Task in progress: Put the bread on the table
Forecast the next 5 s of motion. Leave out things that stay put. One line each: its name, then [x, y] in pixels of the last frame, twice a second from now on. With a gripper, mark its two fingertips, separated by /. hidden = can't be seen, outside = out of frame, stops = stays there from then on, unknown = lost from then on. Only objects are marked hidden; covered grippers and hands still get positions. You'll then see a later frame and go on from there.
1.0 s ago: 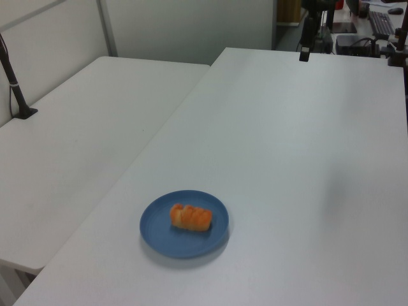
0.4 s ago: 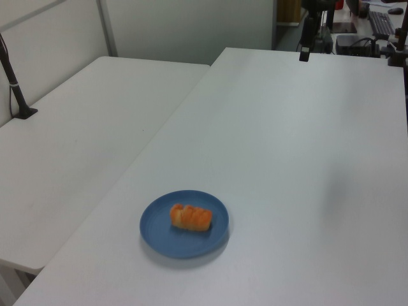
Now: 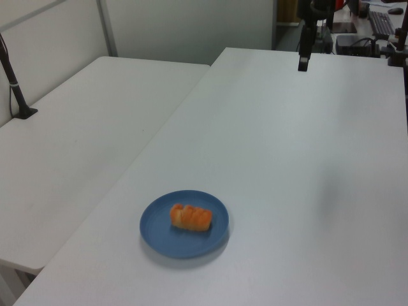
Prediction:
orange bread roll: [191, 218] [191, 218] [191, 218] [191, 218] [191, 218] [191, 218] [191, 218] [188, 215] [183, 182] [206, 122] [239, 83]
gripper: [305, 60]/[302, 71] [292, 90]/[291, 103] [248, 122]/[240, 137] [212, 161]/[201, 177] [201, 188]/[192, 207] [200, 199]/[190, 221] [198, 208]/[190, 231] [194, 214]/[189, 228] [187, 184]/[181, 196] [211, 120]/[203, 129] [244, 82]/[236, 89]

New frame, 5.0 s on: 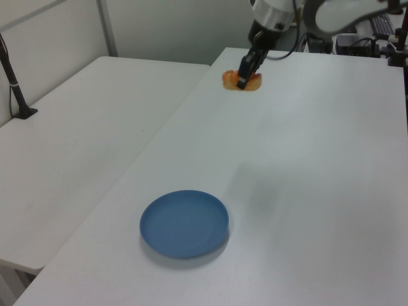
orange bread roll: [242, 81] [286, 61] [324, 62] [344, 67] [341, 78] [336, 88] stops
gripper: [246, 81]/[238, 88] [289, 56]/[288, 63] [327, 60]/[329, 65] [348, 63]/[349, 69] [344, 74]/[345, 82] [337, 83]/[338, 94] [332, 64]/[333, 75] [333, 25]/[327, 26] [325, 29]/[316, 31] [307, 47]/[300, 55] [303, 41]/[300, 51]

